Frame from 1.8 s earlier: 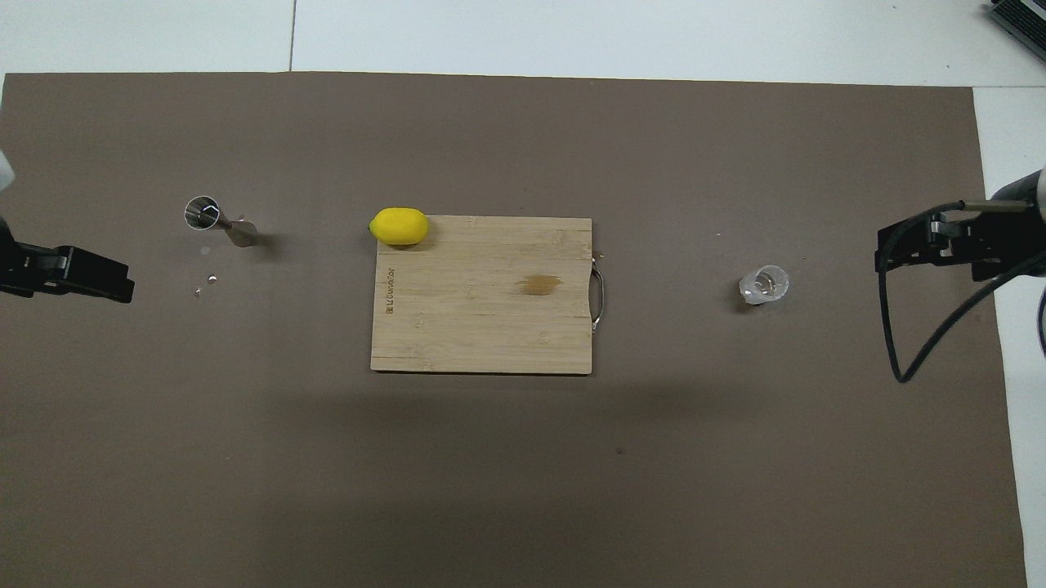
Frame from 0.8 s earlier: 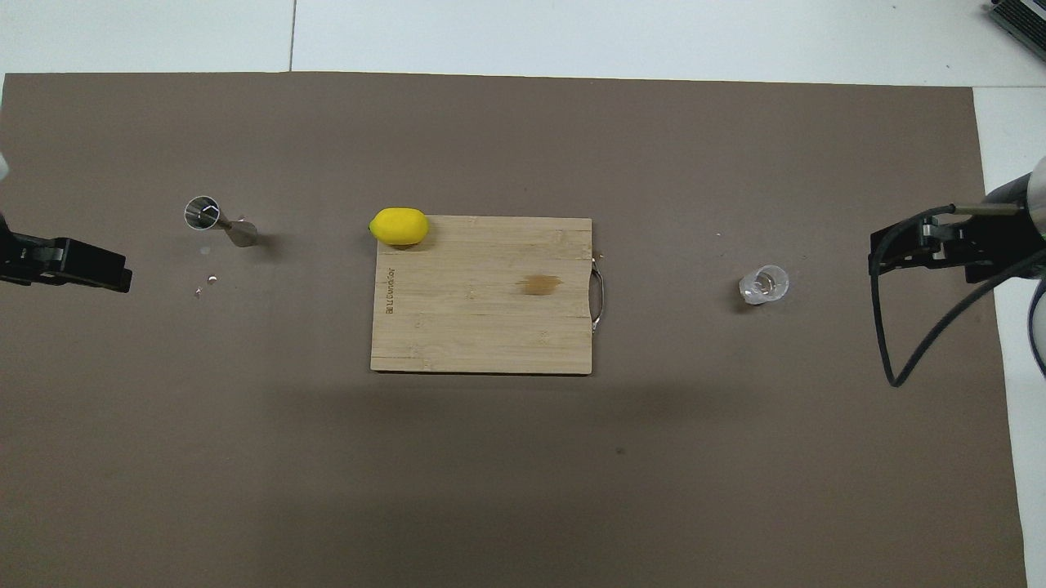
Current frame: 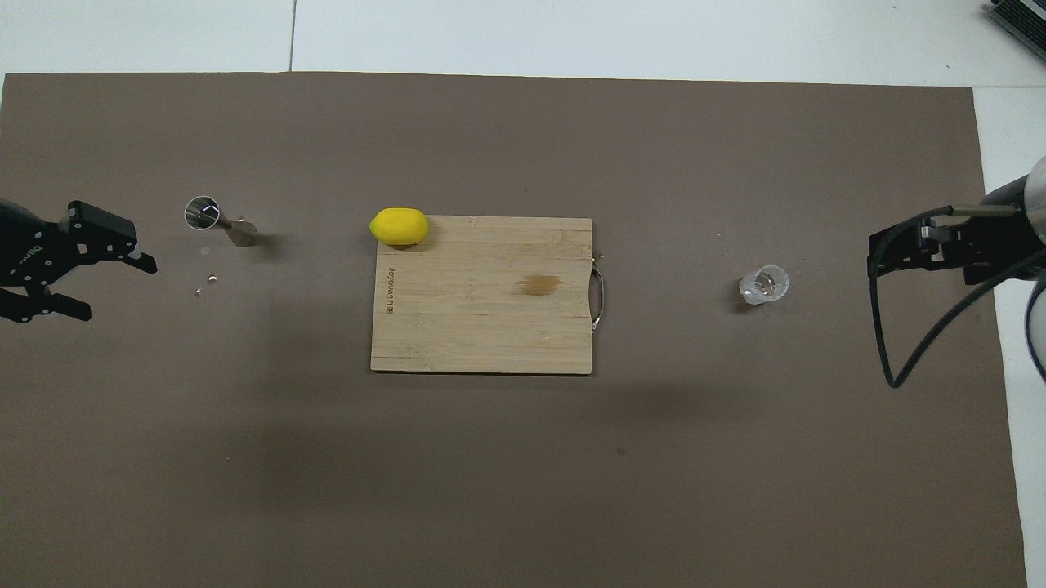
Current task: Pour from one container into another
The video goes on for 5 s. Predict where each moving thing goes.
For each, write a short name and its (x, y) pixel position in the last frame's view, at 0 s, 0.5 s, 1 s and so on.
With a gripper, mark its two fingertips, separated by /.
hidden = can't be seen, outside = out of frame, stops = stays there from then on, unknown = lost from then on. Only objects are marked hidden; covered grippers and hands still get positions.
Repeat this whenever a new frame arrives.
metal jigger: (211, 217) (211, 217) (211, 217) (211, 217) (211, 217) (211, 217) (208, 212) (210, 199) (295, 178) (391, 179) (486, 203)
robot's left gripper: (149, 267)/(87, 310) (158, 210)/(148, 283) (154, 195)/(175, 255) (154, 196)/(183, 244) (178, 184)/(210, 229) (188, 186)/(218, 227) (190, 189)/(215, 222) (198, 185)/(216, 210) (259, 132)/(276, 166) (394, 147)/(409, 179) (488, 176)/(506, 206)

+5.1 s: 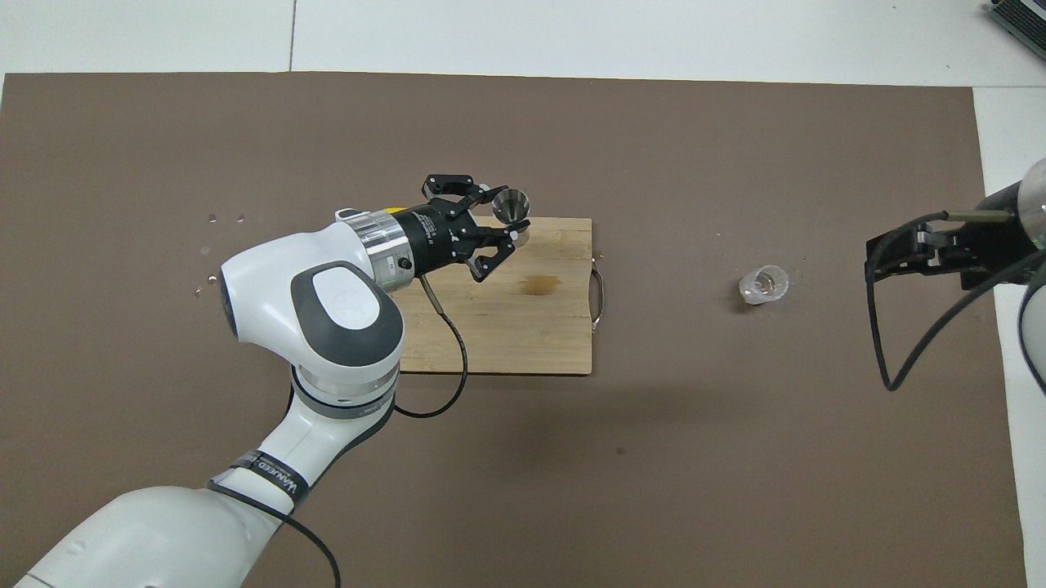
metal jigger: (512, 209) (537, 233) (548, 252) (546, 255) (546, 264) stops
robot's left gripper: (504, 188)/(523, 218) (533, 214)/(552, 241) (544, 233)/(563, 260) (540, 234)/(559, 261) (526, 226)/(560, 277) (547, 222)/(578, 282) (512, 187)/(532, 258) (364, 124)/(364, 199) (236, 135)/(216, 205) (197, 190)/(135, 231) (158, 264)/(74, 267)
robot's right gripper: (964, 279)/(873, 272) (964, 279)/(873, 272) (964, 279)/(873, 273) (964, 279)/(873, 273) (966, 275)/(875, 266) (955, 284)/(870, 248) (901, 268)/(846, 209) (860, 270)/(822, 214) (840, 275)/(810, 219) (828, 290)/(805, 235) (804, 308)/(784, 254)

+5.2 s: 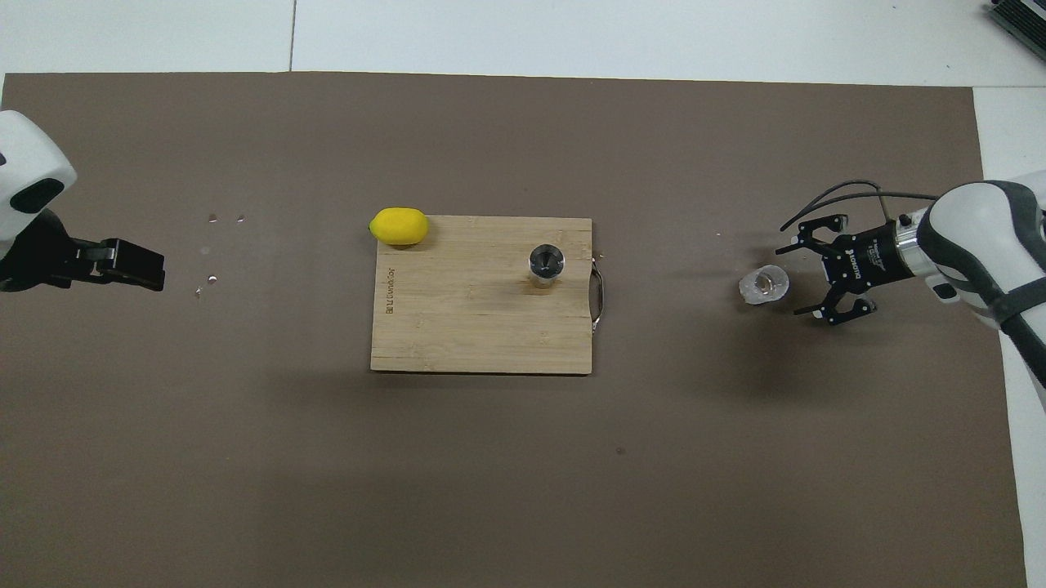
small clear glass: (763, 286) (763, 286) (763, 286) (761, 286) (744, 273) (686, 254) (614, 239) (585, 245) (585, 250) hidden hidden
robot's left gripper: (155, 279)/(68, 278) (128, 294)/(38, 296) (126, 286)/(37, 286) (137, 286)/(48, 285) (136, 279)/(47, 278) (134, 257)/(44, 255) stops
robot's right gripper: (795, 310)/(778, 256) (785, 318)/(768, 264) (779, 317)/(763, 264) (767, 305)/(758, 275) (759, 292)/(753, 262) (685, 267)/(682, 235) (621, 259)/(619, 225) (601, 260)/(593, 227) (602, 256)/(589, 224) (597, 252)/(581, 221) (595, 252)/(576, 222)

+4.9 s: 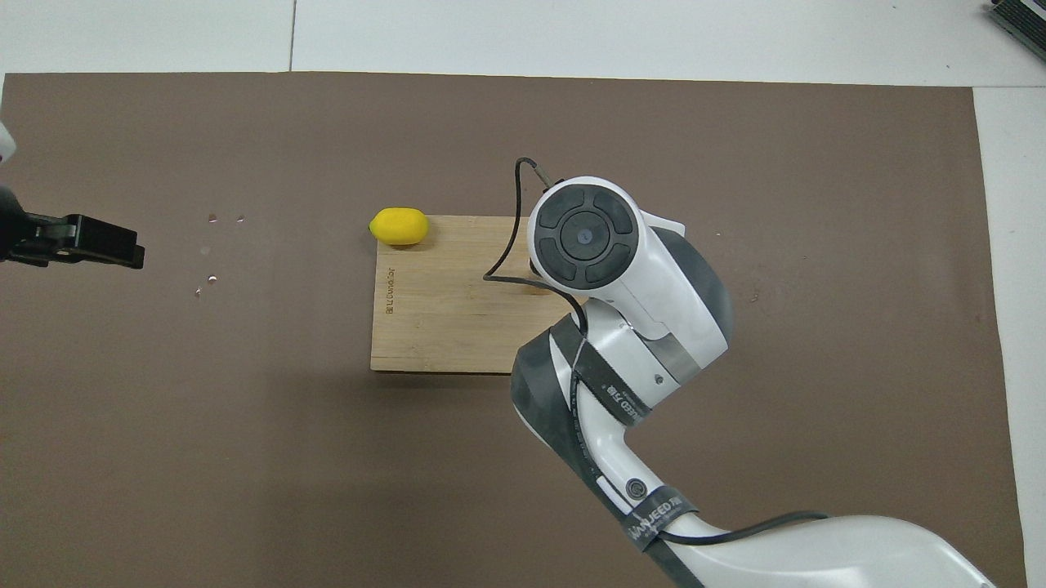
small clear glass: hidden hidden hidden hidden hidden hidden (591, 249) (652, 241) (736, 254) (750, 275) (758, 281)
robot's right gripper: (595, 252)/(577, 222) (600, 248)/(579, 219) (599, 247)/(577, 219) (598, 248)/(576, 220) (598, 248)/(576, 220) (594, 254)/(573, 225) (610, 256)/(596, 224) (668, 255)/(660, 223) (742, 272)/(736, 241) (752, 291)/(747, 262) (765, 302)/(757, 262)

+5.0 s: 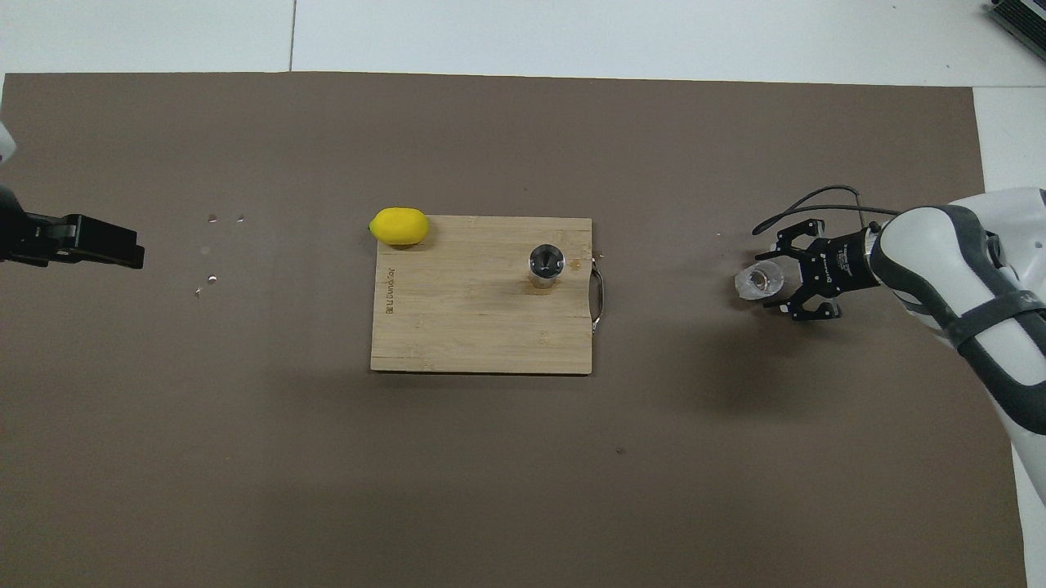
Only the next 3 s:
robot's right gripper: (765, 302)/(757, 262) (800, 307)/(774, 256) (836, 311)/(784, 281) (842, 295)/(776, 283) (927, 276)/(841, 265) (951, 300)/(860, 288) (949, 308)/(858, 297)

